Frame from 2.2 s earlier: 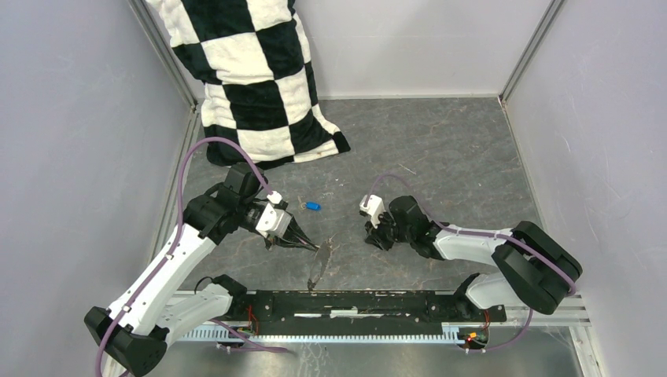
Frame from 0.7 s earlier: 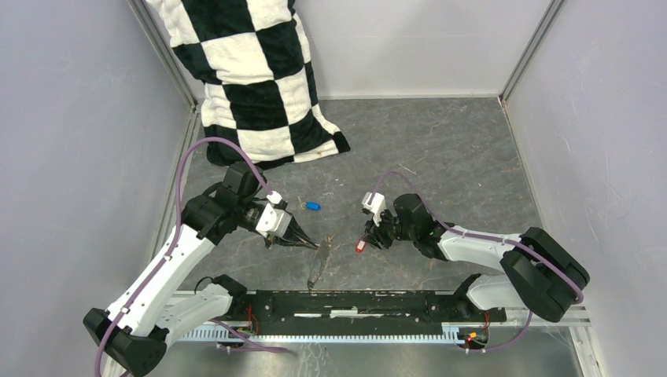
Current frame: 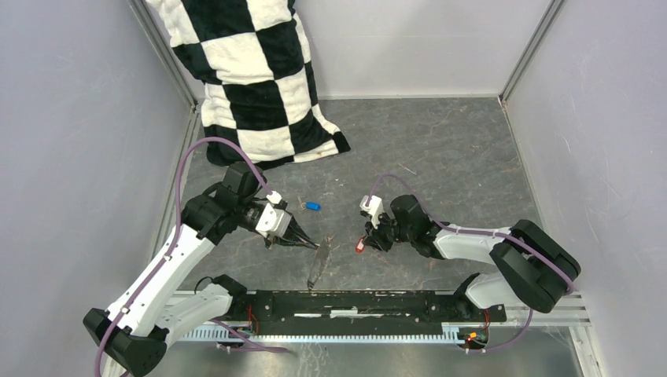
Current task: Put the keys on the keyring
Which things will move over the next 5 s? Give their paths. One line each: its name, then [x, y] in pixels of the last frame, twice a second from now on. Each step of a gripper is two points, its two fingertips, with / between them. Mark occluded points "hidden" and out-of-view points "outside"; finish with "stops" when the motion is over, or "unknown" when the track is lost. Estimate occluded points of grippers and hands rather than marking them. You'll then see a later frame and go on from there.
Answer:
key with red tag: [362, 244] [361, 243] [360, 241] [361, 240] [360, 240] [360, 241] [361, 241] [362, 240] [352, 236] [340, 238] [334, 242]
robot's right gripper: [363, 241]/[364, 239] [363, 239]/[363, 238] [362, 236]/[362, 236] [361, 231]/[363, 226] [362, 241]/[368, 229] [362, 237]/[366, 230] [362, 234]/[362, 234] [360, 232]/[360, 232] [351, 229]/[351, 229] [336, 234]/[336, 234] [332, 244]/[332, 244]

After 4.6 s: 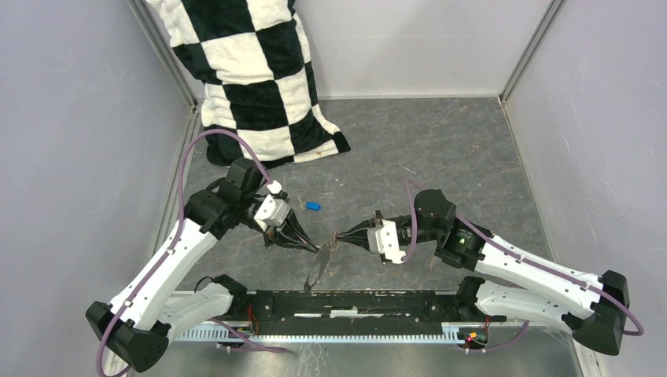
robot's right gripper: [335, 238]/[335, 238] [331, 245]/[331, 245] [329, 248]/[329, 248] [326, 249]/[326, 249] [326, 249]/[326, 249] [328, 247]/[328, 247] [329, 247]/[329, 247] [331, 238]/[331, 238] stops

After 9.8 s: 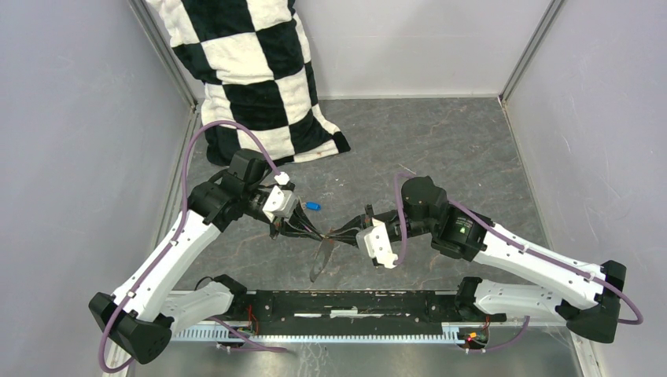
key with red tag: [329, 235] [330, 236] [331, 237] [333, 237] [340, 239] [343, 239] [342, 236] stops
robot's right gripper: [328, 237]/[328, 237] [332, 237]/[332, 237] [329, 241]/[329, 241] [331, 237]/[331, 237] [337, 239]/[337, 239] [343, 242]/[343, 242] [344, 240]/[344, 240] stops

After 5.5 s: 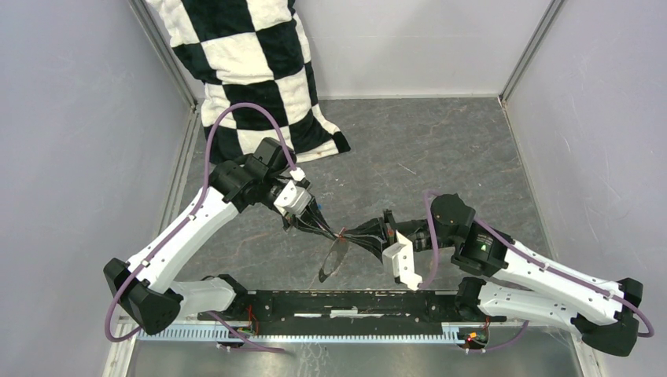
large flat metal keyring: [333, 258] [335, 260] [332, 259] [338, 255] [342, 249] [344, 232] [341, 226] [340, 226] [338, 231] stops
key with red tag: [342, 234] [343, 241] [339, 237] [342, 231] [345, 222] [343, 201] [333, 187] [328, 187] [328, 196] [328, 204] [329, 203]
robot's left gripper: [336, 238]/[336, 238] [337, 241]/[337, 241] [335, 241]/[335, 241] [336, 239]/[336, 239] [342, 231]/[342, 231] [343, 214]/[343, 214] [341, 204]/[341, 204] [337, 203]/[337, 203] [334, 212]/[334, 212] stops
robot's right gripper: [341, 236]/[341, 236] [337, 235]/[337, 235] [331, 230]/[331, 230] [331, 227]/[330, 218] [333, 216]/[332, 202] [330, 199]/[330, 182] [325, 190]/[324, 172] [320, 190]/[318, 168] [321, 196]/[317, 176] [324, 194]/[321, 176] [327, 192]/[324, 174]

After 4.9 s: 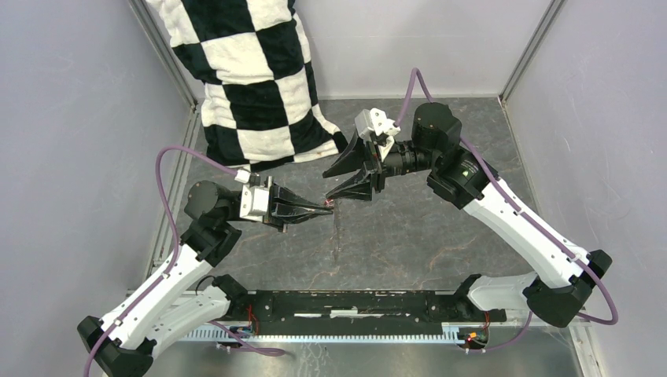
key with red tag: [329, 203] [329, 202] [328, 203] [324, 206] [321, 211] [320, 212] [319, 214] [319, 213] [320, 207] stops
robot's left gripper: [333, 212]/[333, 212] [334, 210]/[334, 210] [335, 207]/[335, 207] [329, 211]/[329, 211] [327, 215]/[327, 215] [326, 216]/[326, 216] [326, 223]/[326, 223] [327, 217]/[327, 217] [327, 211]/[327, 211] stops
robot's right gripper: [327, 192]/[324, 174] [325, 192]/[322, 176] [319, 192]/[318, 175] [315, 198]/[314, 186] [314, 203]/[313, 194] [313, 203]/[313, 196] [311, 190]/[311, 183] [335, 175]/[335, 154] [332, 217]/[327, 199] [327, 216]/[324, 206] [324, 209]/[324, 209]

